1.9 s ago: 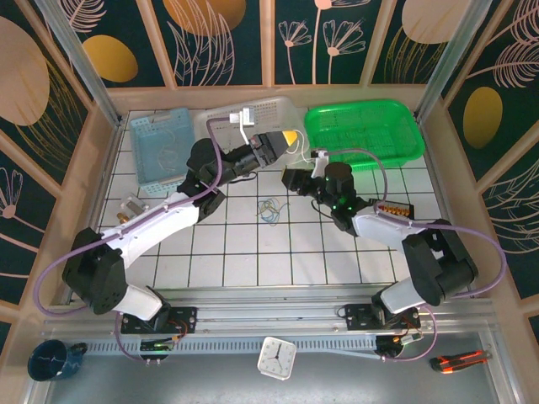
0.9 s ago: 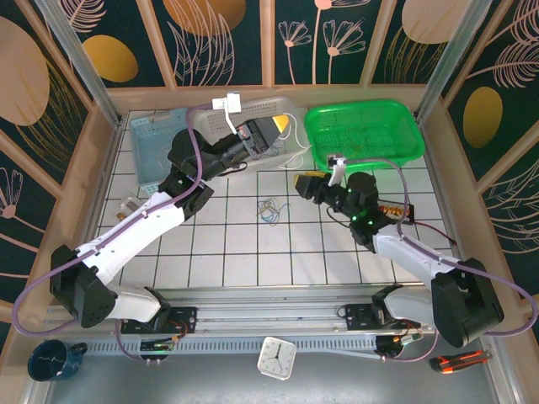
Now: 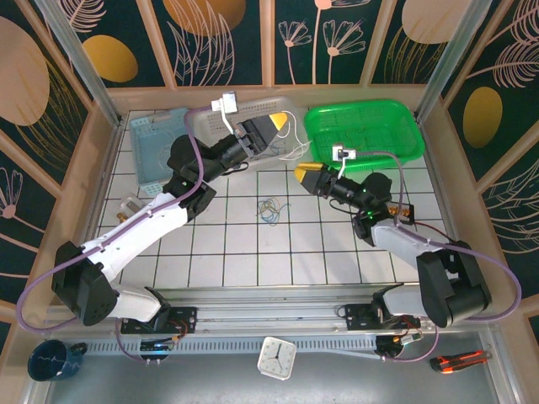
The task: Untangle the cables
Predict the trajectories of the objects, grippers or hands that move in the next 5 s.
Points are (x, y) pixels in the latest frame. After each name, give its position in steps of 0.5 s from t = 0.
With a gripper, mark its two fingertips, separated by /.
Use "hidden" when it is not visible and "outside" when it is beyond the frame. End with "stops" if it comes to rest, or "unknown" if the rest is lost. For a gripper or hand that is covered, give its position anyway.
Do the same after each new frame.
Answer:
white cable: (293, 139) (293, 139) (293, 138) (289, 143) (274, 139) (217, 124) (183, 138) (167, 151) stops
robot's left gripper: (285, 115)/(285, 115) (285, 116)/(285, 116) (285, 117)/(285, 117) (285, 122)/(285, 122) (272, 116)/(272, 116) (203, 94)/(203, 94) (160, 117)/(160, 117) (159, 140)/(160, 139) (150, 144)/(168, 129) (169, 143)/(185, 131) (205, 189)/(219, 177)
robot's right gripper: (296, 170)/(299, 166) (294, 164)/(295, 161) (293, 158)/(293, 155) (291, 153)/(290, 151) (291, 155)/(291, 155) (294, 167)/(294, 167) (293, 173)/(294, 172) (294, 186)/(298, 185) (292, 188)/(301, 186) (284, 191)/(296, 189) (274, 200)/(285, 197)

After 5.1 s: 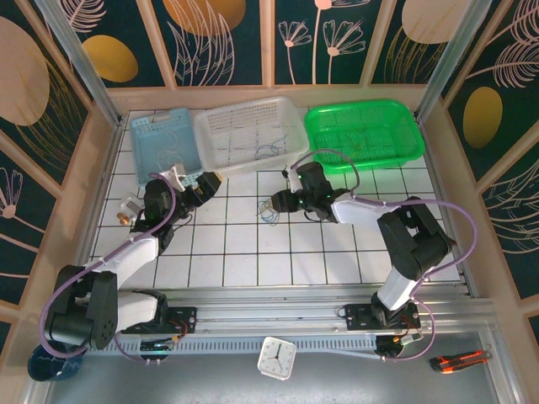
yellow cable: (268, 208) (267, 206) (266, 198) (267, 192) (268, 190) (269, 188) (273, 181) (278, 175) (281, 170) stops
yellow cable: (268, 210) (267, 210) (263, 207) (264, 201) (264, 199) (264, 198) (270, 200) (275, 202) (279, 204) stops
blue cable: (270, 211) (269, 212) (265, 212) (262, 207) (262, 205) stops
robot's left gripper: (205, 188)/(219, 177) (206, 185)/(219, 174) (219, 193)/(235, 184) (241, 202)/(255, 198) (249, 199)/(264, 196) (260, 202)/(266, 200) (263, 205)/(265, 204) (256, 192)/(267, 190) (260, 179)/(265, 174) (264, 172)/(267, 168) (265, 171)/(267, 169)
robot's right gripper: (274, 201)/(284, 198) (276, 200)/(277, 200) (273, 181)/(273, 181) (275, 187)/(275, 187) (276, 182)/(276, 182) (273, 179)/(273, 179) (281, 162)/(281, 162) (300, 159)/(300, 159) (303, 160)/(303, 160) (294, 162)/(294, 162) (292, 163)/(292, 163)

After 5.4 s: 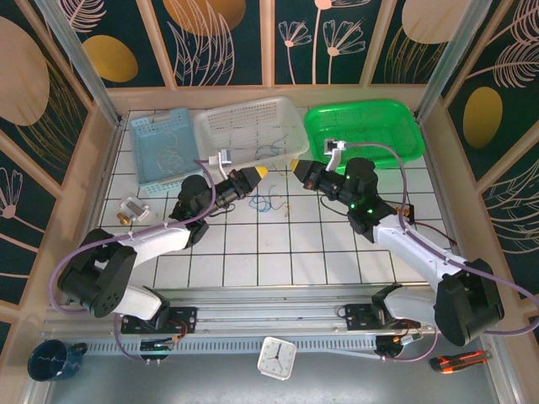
yellow cable: (278, 169) (277, 167) (276, 171) (271, 173) (271, 173) (270, 173) (269, 172) (269, 171) (285, 160) (301, 151) (328, 132)
robot's left gripper: (266, 170)/(266, 170) (264, 161)/(264, 161) (264, 166)/(264, 166) (264, 165)/(264, 165) (264, 165)/(264, 165) (264, 165)/(264, 165) (264, 164)/(264, 164) (264, 163)/(264, 163) (259, 161)/(259, 161) (255, 162)/(255, 162) (255, 162)/(259, 160)
robot's right gripper: (293, 163)/(293, 163) (295, 170)/(300, 171) (291, 176)/(298, 177) (274, 182)/(278, 183) (269, 179)/(275, 180) (268, 183)/(274, 184) (265, 182)/(271, 184) (265, 178)/(265, 178) (291, 172)/(291, 172) (328, 159)/(328, 159) (334, 142)/(334, 142)

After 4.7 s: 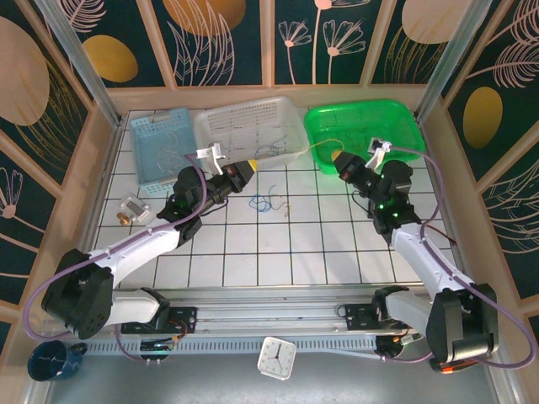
yellow cable: (307, 149) (343, 120) (356, 135) (355, 147) stops
yellow cable: (279, 204) (279, 204) (279, 204) (279, 204) (279, 204) (279, 204) (280, 203) (282, 201) (292, 189) (289, 185) (280, 184)
blue cable: (263, 201) (263, 201) (263, 201) (263, 201) (263, 201) (263, 201) (264, 201) (264, 201) (282, 200) (284, 203) (277, 206)
robot's left gripper: (254, 162)/(254, 162) (254, 163)/(262, 161) (252, 164)/(265, 162) (251, 165)/(266, 163) (246, 178)/(263, 174) (239, 187)/(258, 181) (239, 187)/(258, 181) (239, 187)/(257, 181) (241, 187)/(259, 182) (244, 188)/(261, 183) (245, 189)/(263, 184)
robot's right gripper: (334, 154)/(334, 154) (341, 125)/(341, 125) (358, 111)/(359, 112) (351, 113)/(359, 121) (310, 155)/(321, 160) (282, 206)/(295, 207) (283, 212)/(293, 212) (293, 206)/(293, 206) (305, 185)/(305, 185) (295, 178)/(295, 178) (289, 176)/(289, 176)

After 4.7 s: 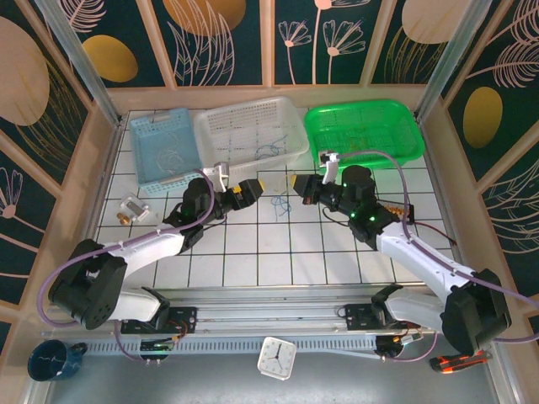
yellow cable: (284, 185) (278, 183) (280, 181) (283, 178) (282, 174) (279, 173) (276, 173) (277, 170) (294, 154) stops
blue cable: (280, 205) (275, 206) (276, 204) (278, 202) (277, 200) (276, 199) (273, 196) (270, 195) (267, 207) (264, 206) (262, 204)
robot's left gripper: (244, 188)/(262, 183) (248, 188)/(263, 186) (251, 192)/(265, 193) (255, 204)/(268, 207) (259, 203)/(272, 207) (261, 198)/(274, 204) (269, 198)/(278, 203) (274, 200)/(274, 200) (268, 215)/(268, 215) (263, 208)/(275, 211) (260, 193)/(274, 197)
robot's right gripper: (292, 178)/(292, 178) (290, 176)/(290, 176) (289, 176)/(289, 176) (290, 172)/(290, 172) (290, 167)/(290, 167) (287, 168)/(287, 168) (283, 170)/(283, 170) (280, 166)/(280, 166) (313, 129)/(313, 129) (317, 142)/(317, 142) (315, 155)/(315, 155)

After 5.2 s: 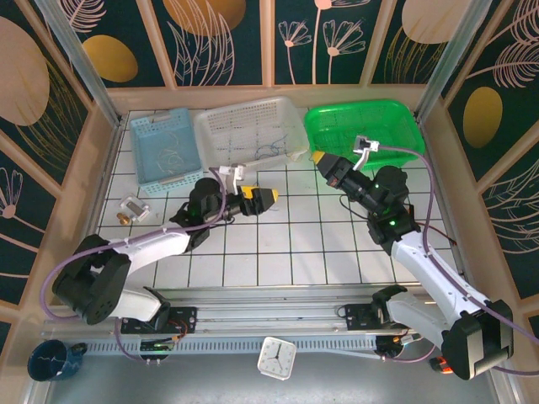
yellow cable: (297, 155) (297, 155) (292, 152) (281, 149) (275, 150) (272, 152) (285, 154) (314, 135) (342, 122) (344, 136) (342, 145)
robot's left gripper: (260, 190)/(276, 192) (242, 219)/(266, 219) (252, 181)/(270, 180) (259, 163)/(268, 163) (259, 157)/(266, 157) (261, 154)/(265, 154) (261, 160)/(261, 160) (263, 171)/(266, 172) (253, 175)/(268, 177) (245, 179)/(262, 180) (241, 185)/(261, 184)
robot's right gripper: (315, 154)/(315, 154) (316, 153)/(316, 153) (313, 151)/(313, 151) (299, 148)/(299, 148) (290, 151)/(290, 151) (283, 156)/(283, 156) (315, 143)/(315, 143) (332, 139)/(332, 139) (361, 117)/(361, 117) (358, 107)/(364, 115) (354, 114)/(363, 122)

